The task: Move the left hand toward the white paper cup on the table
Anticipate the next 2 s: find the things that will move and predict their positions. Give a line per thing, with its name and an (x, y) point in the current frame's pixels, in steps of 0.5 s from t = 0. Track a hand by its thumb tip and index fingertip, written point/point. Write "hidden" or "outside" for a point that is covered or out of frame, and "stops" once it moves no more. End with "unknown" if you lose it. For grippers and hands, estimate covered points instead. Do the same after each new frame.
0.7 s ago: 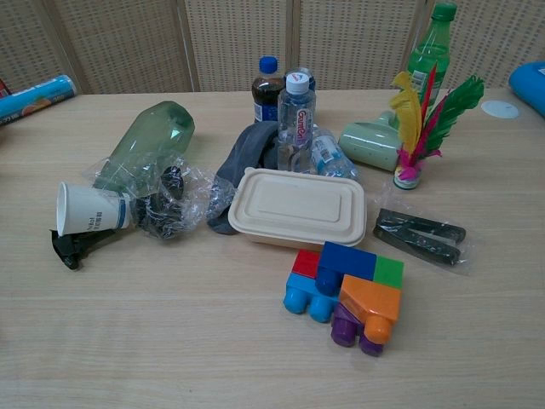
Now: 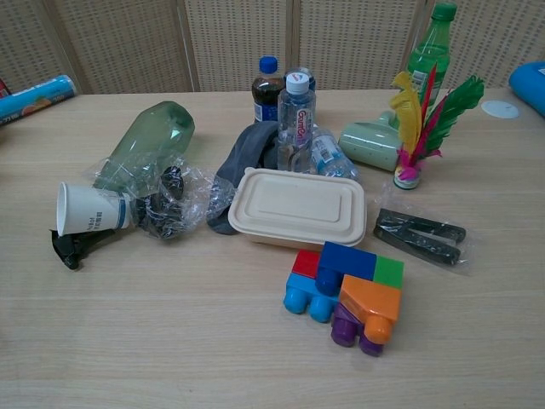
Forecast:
white paper cup: (92, 210) (92, 210) (95, 210) (102, 210) (110, 210)
crumpled clear bag with black item: (167, 197) (167, 197) (168, 197) (173, 198) (178, 199)
left robot hand: outside (49, 252)/(89, 164) (52, 261)/(87, 174) (72, 256)/(95, 175) (96, 243)/(107, 169)

